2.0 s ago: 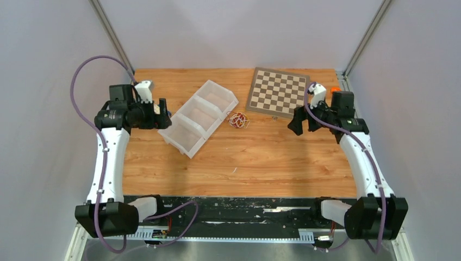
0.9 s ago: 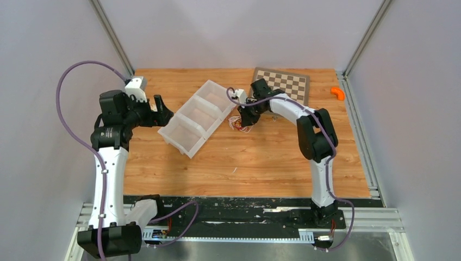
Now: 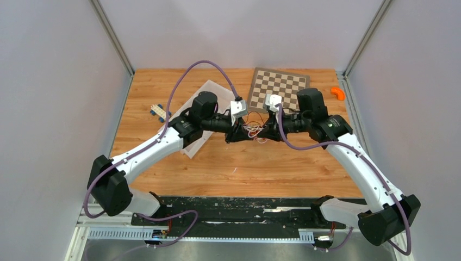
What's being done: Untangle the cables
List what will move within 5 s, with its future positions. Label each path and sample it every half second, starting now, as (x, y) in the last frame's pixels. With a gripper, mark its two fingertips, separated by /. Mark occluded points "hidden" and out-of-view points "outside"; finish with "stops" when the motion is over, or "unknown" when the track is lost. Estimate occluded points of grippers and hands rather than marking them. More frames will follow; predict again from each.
tangled cable bundle: (254, 129) (245, 132) (236, 135) (264, 135) (244, 131) (246, 143) (256, 144) (272, 135) (298, 127) (331, 124) (325, 131)
thin white cable: (253, 129) (237, 128) (222, 128) (252, 122) (229, 125) (239, 130) (246, 127) (254, 122) hidden hidden (185, 107)
thin red cable: (254, 128) (244, 130) (234, 133) (264, 133) (242, 129) (247, 137) (256, 140) (274, 132) (300, 125) (330, 123) (325, 128)
thin yellow cable: (254, 129) (243, 133) (231, 136) (262, 134) (241, 135) (247, 143) (256, 142) (275, 134) (300, 126) (331, 123) (324, 128)
thin red cable: (254, 128) (244, 130) (234, 133) (264, 133) (242, 129) (247, 137) (256, 140) (274, 132) (300, 125) (330, 123) (325, 128)
robot's left gripper: (253, 135)/(254, 137) (239, 130)/(239, 130) (214, 137)/(214, 137) (254, 133)/(254, 133) (217, 134)/(217, 134) (227, 144)/(227, 144) (248, 135)/(248, 135) (233, 117)/(237, 135) (247, 112)/(247, 112) (190, 111)/(190, 111) (179, 97)/(179, 97)
robot's right gripper: (257, 135)/(258, 133) (276, 128)/(276, 127) (301, 136)/(312, 123) (257, 133)/(260, 124) (304, 112)/(305, 111) (277, 130)/(287, 112) (252, 131)/(252, 130) (260, 126)/(261, 126) (265, 124)/(265, 123) (333, 113)/(334, 112) (326, 119)/(326, 119)

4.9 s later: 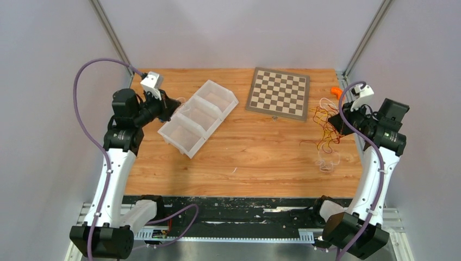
tangled cable bundle: (327, 131) (315, 130) (313, 130) (312, 130) (312, 128) (311, 128) (304, 129) (284, 130) (271, 128) stops
thin white cable: (183, 105) (193, 114) (190, 128) (202, 85) (208, 86) (211, 93) (216, 98) hidden hidden hidden hidden
thin red cable: (327, 128) (316, 128) (315, 128) (313, 128) (313, 125) (313, 125) (305, 125) (285, 125) (273, 125) stops
thin yellow cable: (326, 128) (315, 128) (313, 129) (312, 129) (312, 127) (311, 126) (303, 128) (284, 127) (271, 126) stops
thin red cable: (327, 128) (316, 128) (315, 128) (313, 128) (313, 125) (313, 125) (305, 125) (286, 126) (274, 126) (274, 126) (278, 128)
robot's left gripper: (179, 102)/(179, 102) (184, 103)/(184, 103) (183, 118)/(183, 118) (191, 81)/(191, 81) (203, 74)/(203, 74) (203, 95)/(203, 95) (211, 86)/(213, 88) (215, 90)/(222, 101) (249, 118)/(250, 124) (257, 118)/(258, 121) (261, 118)/(262, 121)
robot's right gripper: (329, 119)/(329, 119) (318, 119)/(319, 119) (316, 120)/(316, 120) (314, 121)/(314, 121) (314, 116)/(314, 116) (314, 115)/(314, 115) (304, 117)/(304, 117) (280, 118)/(280, 118) (269, 113)/(269, 113) stops

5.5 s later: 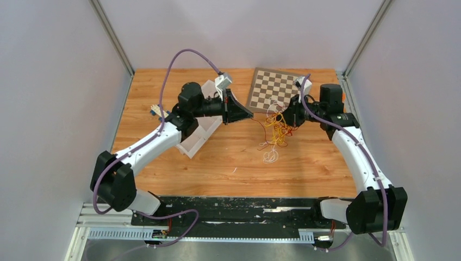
tangled cable bundle: (276, 130) (278, 138) (283, 143) (287, 149) stops
thin red cable: (271, 128) (240, 107) (206, 84) (173, 60) (189, 70) (196, 70) (196, 68) (204, 97) (200, 115) (203, 115) (207, 120)
thin yellow cable: (277, 128) (280, 138) (285, 144) (291, 150) stops
thin red cable: (281, 130) (284, 137) (289, 141) (294, 145) stops
robot's left gripper: (253, 115)/(253, 115) (221, 58)/(221, 58) (187, 7)/(187, 7) outside (174, 12)/(174, 12) (176, 13)/(176, 13) (168, 12)/(168, 12) (185, 72)/(185, 72) (185, 91)/(185, 91) (186, 89)/(186, 89) (183, 104)/(183, 104)
robot's right gripper: (277, 118)/(278, 117) (289, 132)/(290, 131) (296, 143)/(297, 143) stops

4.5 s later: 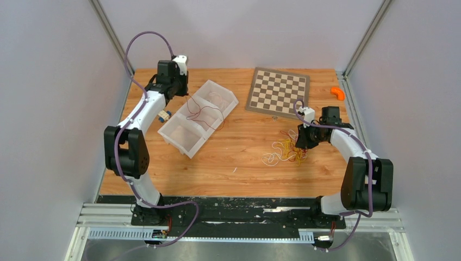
thin red cable: (203, 115) (207, 120) (210, 125) (209, 125) (208, 125) (207, 124) (201, 118) (199, 115) (201, 118) stops
thin yellow cable: (291, 150) (291, 150) (291, 150) (291, 150) (291, 150) (291, 150) (291, 150) (291, 150) (291, 150) (290, 149) (282, 144)
thin red cable: (294, 145) (294, 145) (294, 145) (294, 145) (294, 145) (294, 145) (294, 145) (294, 145) (294, 145) (294, 144) (286, 140)
robot's left gripper: (187, 89)/(187, 89) (182, 104)/(182, 104) (192, 112)/(197, 113) (206, 105)/(214, 113) (222, 131)/(227, 139) (225, 132)/(226, 134) (221, 127)/(221, 127) (185, 110)/(185, 110) (197, 111)/(197, 111) (195, 116)/(203, 119) (189, 96)/(203, 103)

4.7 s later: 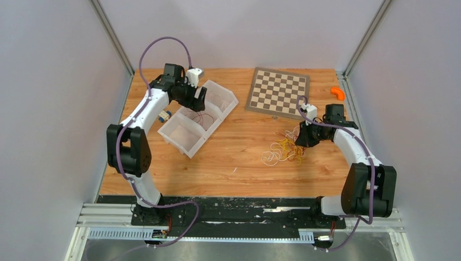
tangled cable bundle: (286, 148) (276, 141) (268, 135) (267, 136) (267, 136) (268, 137) (275, 143) (281, 148) (283, 149) (285, 153) (285, 153)
thin yellow cable: (290, 149) (277, 141) (266, 135) (265, 136) (264, 136) (263, 134) (253, 127) (236, 111) (197, 72) (160, 48) (159, 74)
thin red cable: (293, 143) (281, 137) (271, 131) (270, 132) (270, 133) (272, 133) (280, 139) (289, 145) (292, 147) (292, 151) (292, 151)
robot's left gripper: (191, 103)/(204, 109) (194, 99)/(205, 106) (236, 118)/(239, 133) (242, 132)/(244, 147) (245, 129)/(247, 140) (248, 134)/(248, 134) (222, 121)/(222, 121) (191, 80)/(191, 80) (156, 41)/(156, 41) (130, 19)/(130, 19) (134, 61)/(134, 61)
robot's right gripper: (296, 143)/(296, 143) (291, 138)/(291, 138) (273, 126)/(273, 126) (271, 127)/(272, 127) (272, 127)/(272, 127) (272, 127)/(272, 127) (293, 133)/(293, 133) (303, 145)/(303, 145) (304, 150)/(304, 150) stops

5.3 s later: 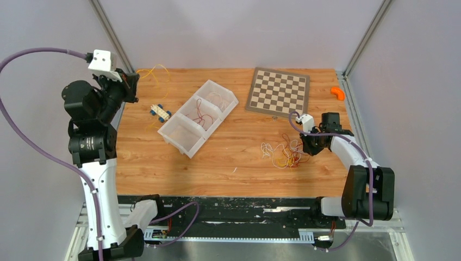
tangled cable bundle: (285, 153) (285, 153) (285, 153) (284, 153) (281, 147) (271, 141) (267, 145) (269, 146) (285, 147) (293, 145) (292, 145)
thin yellow cable: (156, 89) (168, 105) (178, 130) (183, 135) (184, 136) (184, 136) hidden hidden hidden (184, 136) (184, 136)
thin red cable: (292, 151) (292, 151) (292, 151) (290, 151) (285, 144) (272, 136) (266, 140) (268, 135) (263, 115) (258, 101) (246, 88)
robot's left gripper: (137, 73)/(137, 73) (144, 86)/(144, 86) (159, 122)/(159, 122) (174, 133)/(174, 133) (169, 119)/(182, 127) (200, 117)/(208, 133) (242, 128)/(244, 145) (249, 127)/(249, 127) (239, 98)/(239, 98) (224, 58)/(224, 58) (211, 36)/(211, 36)
robot's right gripper: (304, 150)/(304, 150) (303, 151)/(304, 151) (303, 151)/(304, 151) (300, 151)/(300, 151) (293, 141)/(293, 140) (277, 130)/(278, 130) (272, 133)/(272, 132) (281, 135)/(281, 134) (292, 139)/(292, 138) (305, 150)/(306, 149) (303, 149)/(306, 147)

